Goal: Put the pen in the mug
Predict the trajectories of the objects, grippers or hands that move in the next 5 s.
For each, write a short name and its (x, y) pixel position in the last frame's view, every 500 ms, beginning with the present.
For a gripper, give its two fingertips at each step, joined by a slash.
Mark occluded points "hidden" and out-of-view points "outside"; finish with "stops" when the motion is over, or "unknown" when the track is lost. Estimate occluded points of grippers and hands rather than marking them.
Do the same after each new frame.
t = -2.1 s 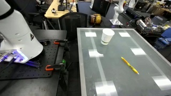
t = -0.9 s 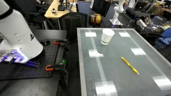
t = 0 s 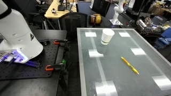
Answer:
yellow pen: (130, 65) (130, 65) (130, 65) (130, 65) (130, 65) (130, 65) (130, 65) (130, 65) (130, 65) (130, 65) (132, 62)
gripper: (136, 19)/(145, 13) (138, 33)/(151, 28) (134, 47)/(148, 43) (129, 55)/(143, 53) (129, 56)/(142, 53) (127, 54)/(140, 52) (123, 56)/(135, 55) (124, 62)/(135, 59) (127, 66)/(137, 63) (127, 68)/(135, 65) (130, 67)/(133, 67)

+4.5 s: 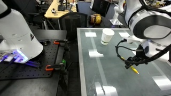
yellow pen: (130, 65) (132, 62) (134, 58) (136, 52) (137, 40) (132, 32) (127, 25) (119, 21) (114, 20) (114, 21) (116, 19)
gripper: (127, 68)/(136, 65) (130, 68)/(133, 66) (132, 65)/(134, 64) (137, 53)/(139, 53) (138, 42)/(139, 41) (134, 33)/(135, 33) (129, 26)/(129, 25) (120, 21)/(120, 21) (115, 22)/(115, 21) (115, 22)/(115, 22) (117, 20)/(117, 20)

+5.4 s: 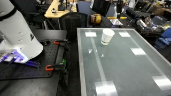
yellow pen: (117, 18) (121, 17) (120, 16) (120, 17) (119, 20) (117, 22) (115, 22) (114, 23) (113, 26) (112, 29) (111, 31)
gripper: (119, 18)/(119, 18) (122, 17)/(122, 17) (120, 16)/(122, 16) (120, 16)/(121, 16) (119, 20)/(120, 20) (117, 22)/(118, 22) (115, 22)/(117, 22) (113, 23)/(115, 23) (113, 26)/(115, 26) (112, 28)/(113, 28) (111, 30)/(113, 30)

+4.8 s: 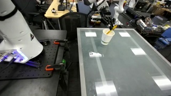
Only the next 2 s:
yellow pen: (112, 30) (110, 33) (109, 36) (108, 38) (108, 38)
gripper: (111, 30)/(113, 30) (109, 30)/(115, 30) (106, 28)/(116, 27) (109, 21)/(120, 19) (113, 10)/(126, 8)

